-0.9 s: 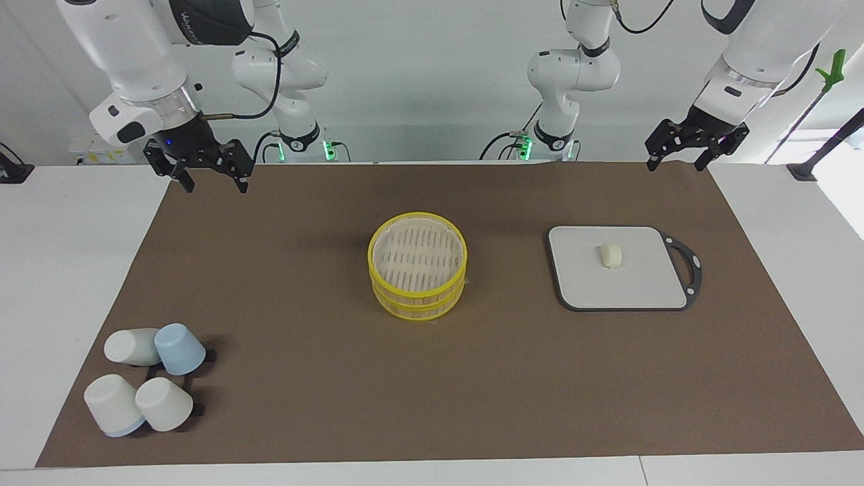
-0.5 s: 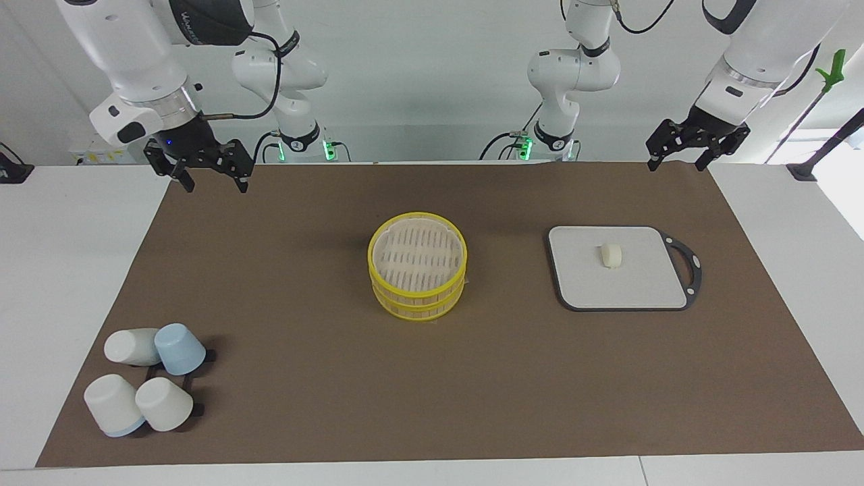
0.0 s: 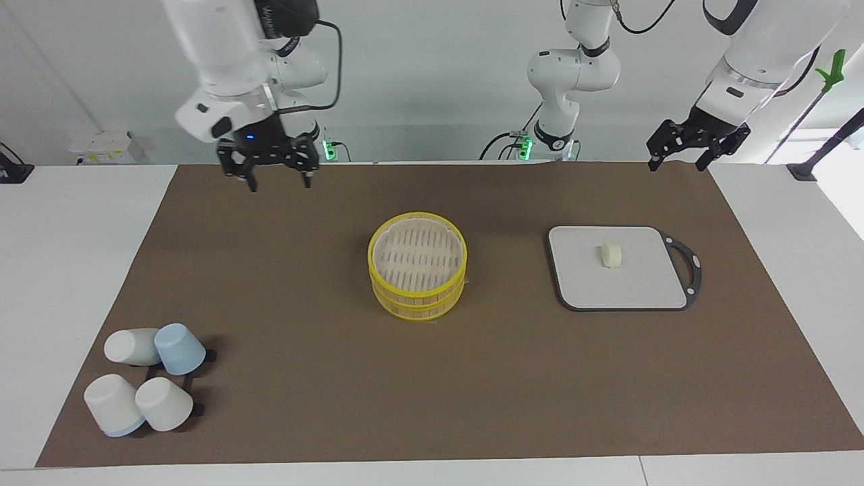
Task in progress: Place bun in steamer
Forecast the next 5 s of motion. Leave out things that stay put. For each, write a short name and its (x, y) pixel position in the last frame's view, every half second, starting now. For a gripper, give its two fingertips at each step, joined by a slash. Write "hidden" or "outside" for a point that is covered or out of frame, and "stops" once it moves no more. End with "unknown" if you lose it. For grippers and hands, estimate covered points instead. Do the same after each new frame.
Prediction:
yellow-rimmed steamer lid: (417, 258) (417, 258) (417, 258) (417, 258) (413, 255) (331, 246) (252, 242) (180, 239) (194, 241) (354, 236) (407, 254)
small white bun: (610, 255) (610, 255) (610, 255) (609, 255) (618, 251) (618, 236) (518, 255) (427, 273) (427, 277) (427, 277) hidden
robot's left gripper: (655, 168)/(699, 167) (623, 206)/(661, 207) (591, 241)/(625, 243) (595, 248)/(615, 250) (607, 248)/(616, 249) (609, 226)/(619, 226) (473, 245)/(482, 243) (418, 271)/(427, 270) (416, 266)/(446, 262) (553, 214)/(591, 207) (645, 183)/(685, 181)
robot's right gripper: (256, 189)/(306, 186) (435, 232)/(476, 231) (444, 251)/(479, 249) (451, 254)/(472, 252) (463, 251)/(466, 251) (379, 235)/(382, 234) (249, 219)/(252, 219) (243, 221)/(247, 220) (250, 224)/(254, 223) (416, 222)/(419, 222) (452, 248)/(455, 248)

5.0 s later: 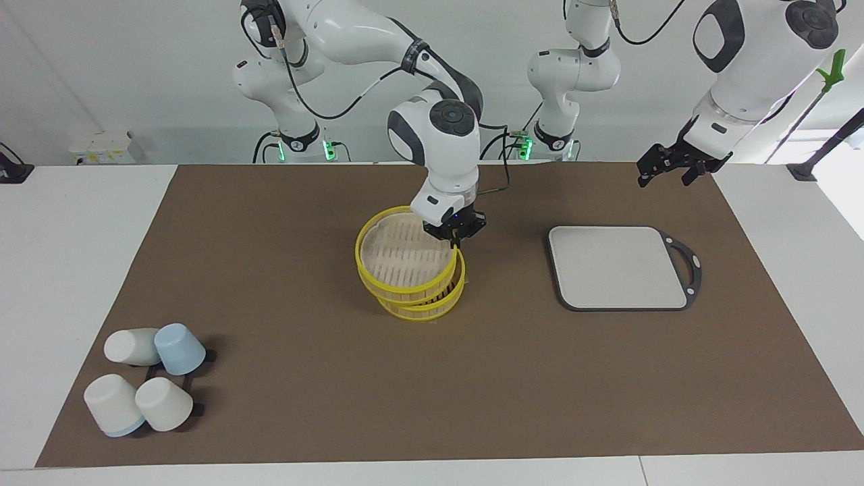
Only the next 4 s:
robot's right gripper: (453, 247)/(456, 247) (461, 252)/(464, 251) (462, 255)/(465, 254) (451, 256)/(474, 254) (373, 220)/(419, 222) (239, 178)/(288, 178) (235, 185)/(284, 183) (215, 191)/(265, 190) (206, 190)/(256, 190)

